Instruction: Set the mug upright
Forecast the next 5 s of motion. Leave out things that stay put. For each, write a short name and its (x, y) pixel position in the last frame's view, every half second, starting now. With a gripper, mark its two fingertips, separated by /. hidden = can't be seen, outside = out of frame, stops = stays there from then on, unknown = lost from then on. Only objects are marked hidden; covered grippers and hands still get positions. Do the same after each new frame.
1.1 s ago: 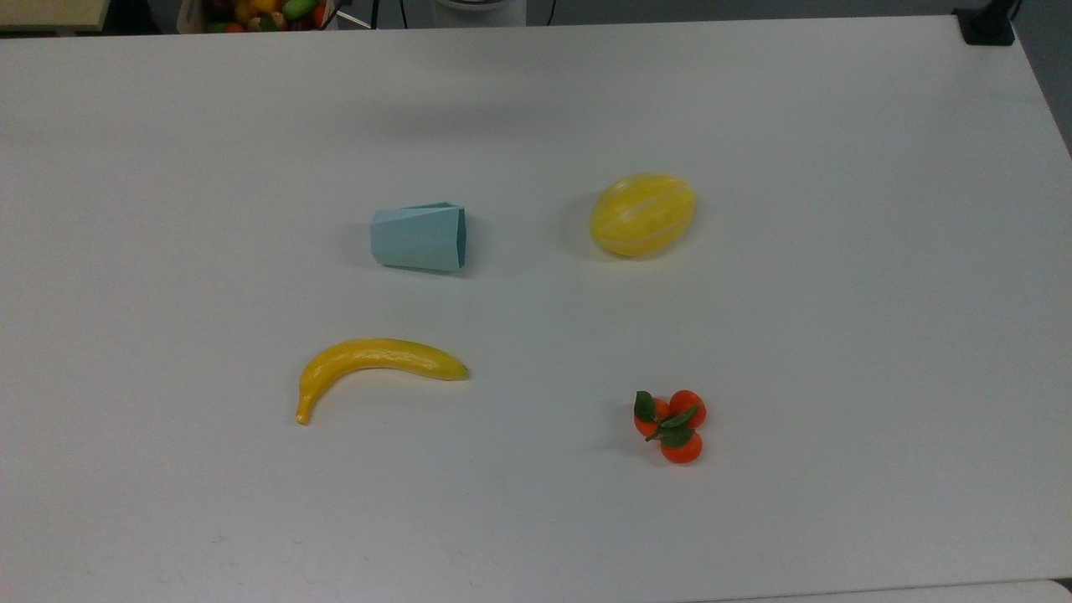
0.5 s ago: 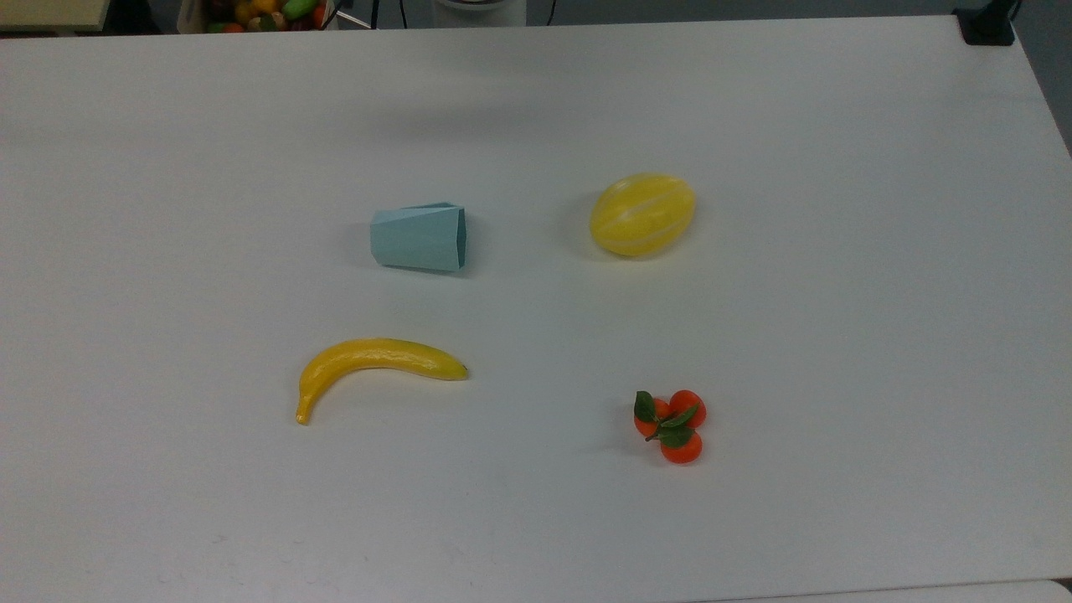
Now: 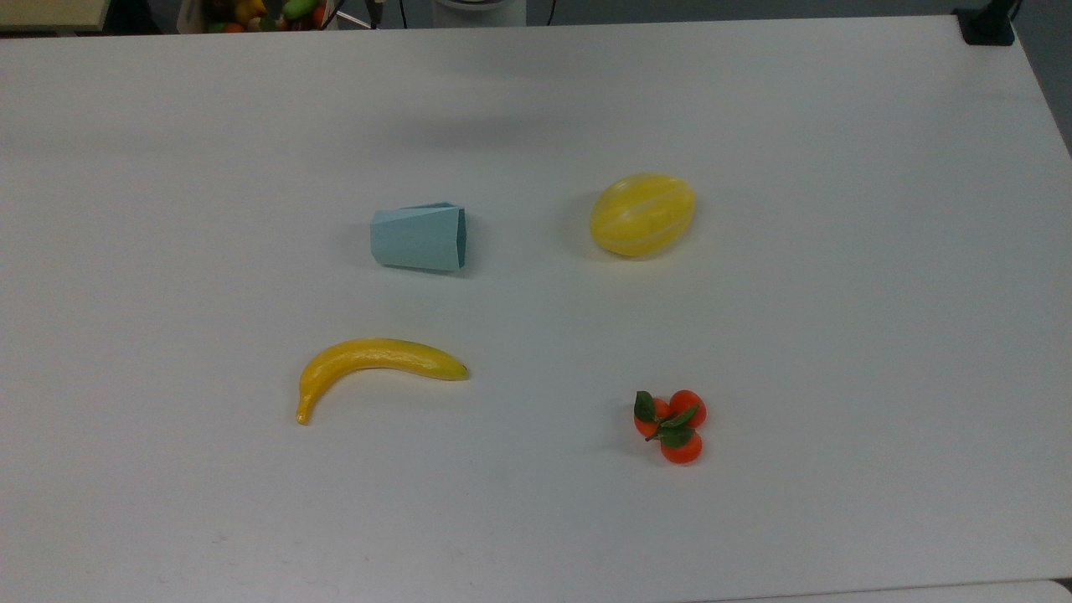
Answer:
gripper: (282, 16)/(374, 19) (326, 60)/(418, 60) (401, 147)/(489, 162) (423, 195)/(499, 212) (451, 225)/(519, 241) (452, 225)/(512, 241) (442, 229)/(491, 242) (417, 221)/(464, 235) (414, 217)/(439, 225) (412, 210)/(419, 213) (399, 203)/(406, 205)

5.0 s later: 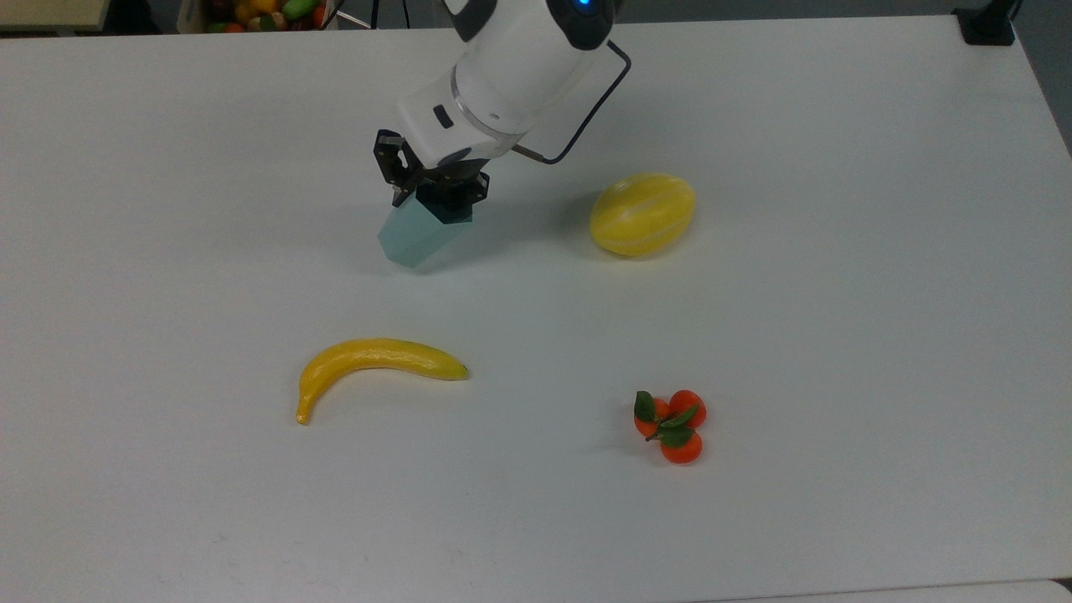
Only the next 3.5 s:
light blue hexagonal mug: (425, 226) (440, 232) (438, 246) stops
gripper: (400, 203)/(407, 206) (412, 217)/(419, 220) (404, 218)/(419, 225) (406, 222)/(428, 231) (377, 192)/(444, 213) (283, 96)/(362, 107) (222, 21)/(304, 26) (228, 23)/(315, 31)

